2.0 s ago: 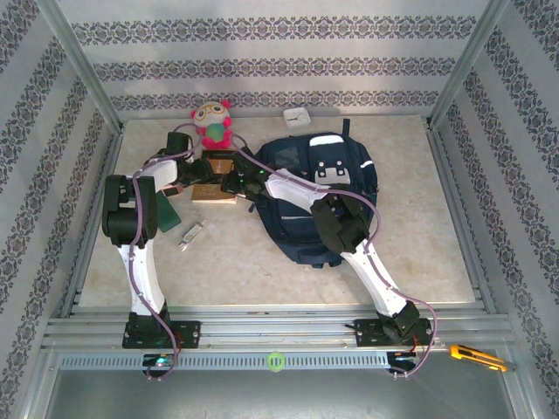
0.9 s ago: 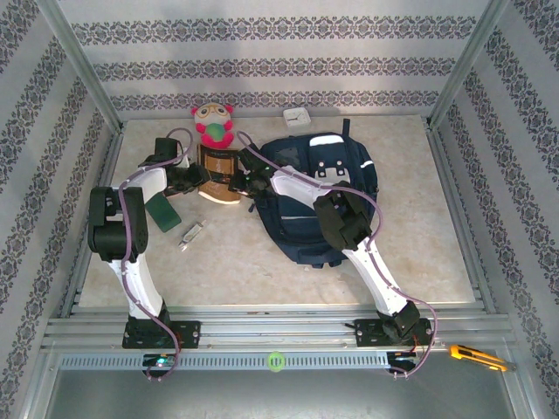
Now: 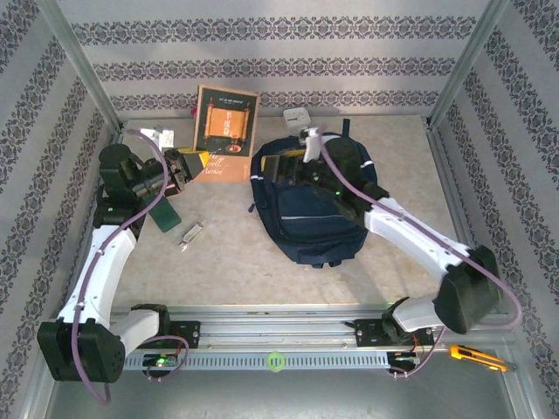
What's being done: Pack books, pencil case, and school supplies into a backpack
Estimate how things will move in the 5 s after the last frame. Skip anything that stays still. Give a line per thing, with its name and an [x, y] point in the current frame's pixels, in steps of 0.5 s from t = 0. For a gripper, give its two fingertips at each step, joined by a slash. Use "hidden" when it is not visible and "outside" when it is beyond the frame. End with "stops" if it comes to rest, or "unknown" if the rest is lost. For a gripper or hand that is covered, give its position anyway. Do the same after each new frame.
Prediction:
orange and black book: [224, 134] [242, 133] [247, 127] [249, 132] [254, 166] [259, 200] [269, 213] [285, 197] [324, 173] [376, 160] [385, 173]
robot's left gripper: [202, 147]/[203, 148] [216, 143]/[216, 143] [220, 137]/[220, 138] [222, 140]/[222, 141] [202, 158]/[219, 178] [234, 187]/[245, 219] [250, 210]/[251, 213] [261, 185]/[262, 189] [260, 161]/[270, 179] [289, 199]/[300, 226] [309, 200]/[319, 228]
robot's right gripper: [263, 158]/[284, 154] [267, 161]/[282, 150] [254, 160]/[260, 150] [258, 152]/[259, 151] [291, 189]/[293, 187] [289, 228]/[289, 224] [290, 219]/[292, 203] [317, 202]/[324, 180] [333, 180]/[334, 178] [398, 173]/[399, 175] [395, 185]/[397, 186]

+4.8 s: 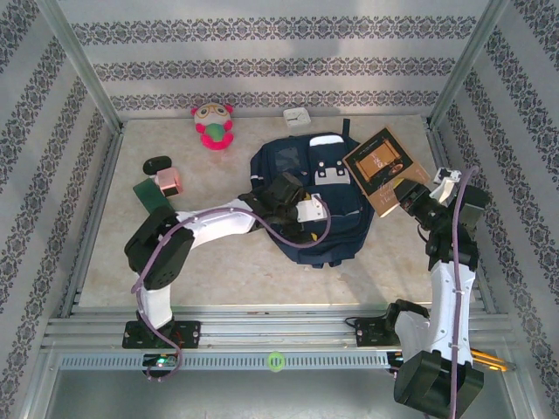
orange and black book: [386, 171] [384, 175] [398, 189] [393, 201] [359, 211] [320, 212] hidden hidden [302, 175] [302, 175] hidden
navy blue backpack: [314, 197] [314, 197] [309, 201] [304, 201] [300, 197] [300, 197] [300, 197] [299, 197] [298, 197] stops
robot's left gripper: [305, 201]/[316, 229] [310, 200]/[320, 228] [311, 194]/[311, 194] [296, 175]/[296, 175] [299, 162]/[299, 163] [299, 163]/[300, 163] [300, 161]/[301, 161] [298, 158]/[298, 158] [296, 157]/[296, 157] [296, 170]/[296, 170] [302, 217]/[303, 217]
robot's right gripper: [397, 181]/[398, 182] [395, 185]/[396, 187] [407, 197]/[409, 200] [408, 206]/[410, 209] [372, 218]/[372, 221] [330, 215]/[331, 217] [316, 182]/[317, 185] [309, 180]/[311, 186] [319, 188]/[322, 204] [355, 183]/[361, 199] [355, 187]/[367, 200]

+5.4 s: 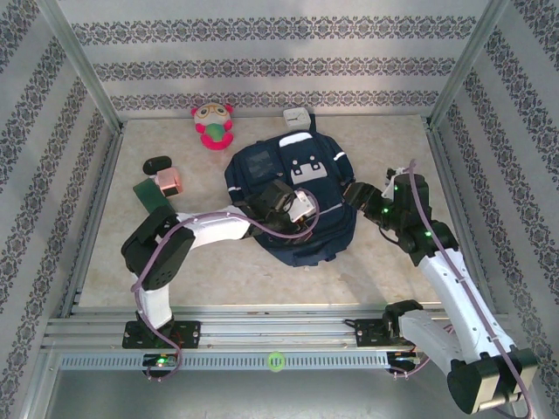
navy blue backpack: [293, 196] [294, 192] [295, 189] [298, 189] [302, 190] [307, 192] [302, 190] [295, 187] [297, 191] [300, 194] [300, 196]
robot's left gripper: [299, 216]/[308, 225] [258, 162]/[278, 164] [219, 201]/[239, 194] [221, 208]/[237, 203] [242, 220]/[256, 221] [261, 218]/[264, 219] [274, 227]/[275, 227] [289, 230]/[293, 234] [267, 213]/[278, 240] [271, 214]/[276, 228] [277, 224]/[277, 224]
robot's right gripper: [349, 189]/[364, 200] [305, 214]/[322, 199] [287, 249]/[291, 234] [305, 223]/[305, 222] [318, 224]/[318, 224] [318, 222]/[318, 222] [314, 217]/[314, 216] [306, 220]/[306, 220] [317, 228]/[317, 227] [318, 230]/[318, 230] [311, 230]/[322, 212]

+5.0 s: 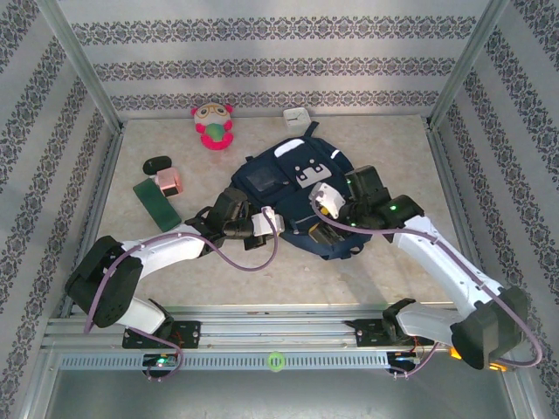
robot's right gripper: [311, 230]/[322, 212] [293, 222]/[313, 213] [291, 219]/[307, 217] [302, 218]/[305, 218] [303, 228]/[315, 230] [296, 246]/[306, 251] [295, 234]/[301, 239] [291, 230]/[298, 236] [296, 228]/[296, 228] [320, 232]/[320, 232] [324, 239]/[324, 239]

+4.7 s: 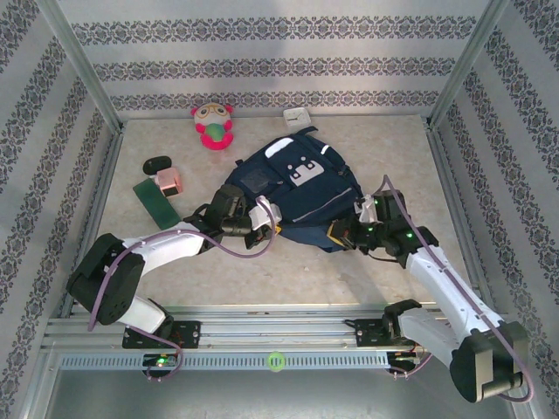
navy blue backpack: [295, 192] [293, 196] [290, 197] [287, 198] [284, 200] [281, 203] [278, 206] [275, 207] [275, 208] [274, 212] [274, 217]
robot's left gripper: [277, 223]/[277, 223] [274, 216]/[282, 234] [306, 231]/[310, 240] [285, 239]/[285, 239] [282, 227]/[289, 246] [307, 237]/[313, 247] [289, 243]/[289, 244] [283, 230]/[292, 250] [305, 225]/[311, 233] [296, 242]/[296, 242] [292, 245]/[292, 245]
robot's right gripper: [329, 232]/[329, 232] [322, 244]/[322, 244] [319, 249]/[319, 249] [332, 242]/[332, 242] [328, 246]/[328, 246] [328, 245]/[328, 245] [336, 234]/[336, 234] [332, 232]/[332, 232] [332, 232]/[332, 232] [338, 222]/[338, 222] [342, 212]/[342, 212]

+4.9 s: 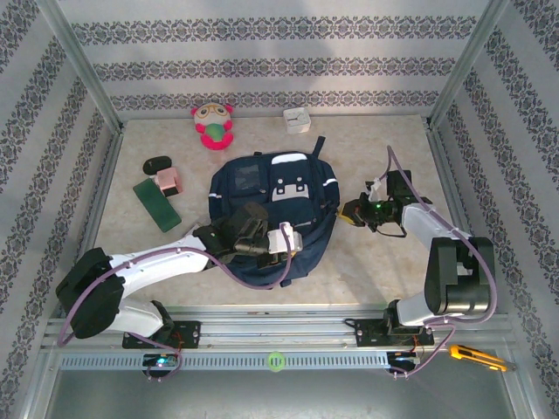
robot's left gripper: [293, 245]/[293, 245] [289, 238]/[294, 256] [275, 218]/[284, 245] [288, 221]/[294, 251] [291, 233]/[292, 236] [274, 219]/[274, 219] [273, 219]/[273, 220] [273, 221]/[273, 221] [273, 220]/[273, 220] [272, 219]/[272, 219] [268, 205]/[269, 205]
robot's right gripper: [342, 212]/[342, 212] [348, 207]/[353, 212] [347, 195]/[359, 197] [344, 199]/[356, 199] [343, 200]/[356, 199] [337, 197]/[348, 188] [328, 212]/[332, 197] [327, 217]/[326, 206] [324, 217]/[324, 210] [323, 212]/[323, 212] [321, 215]/[321, 215]

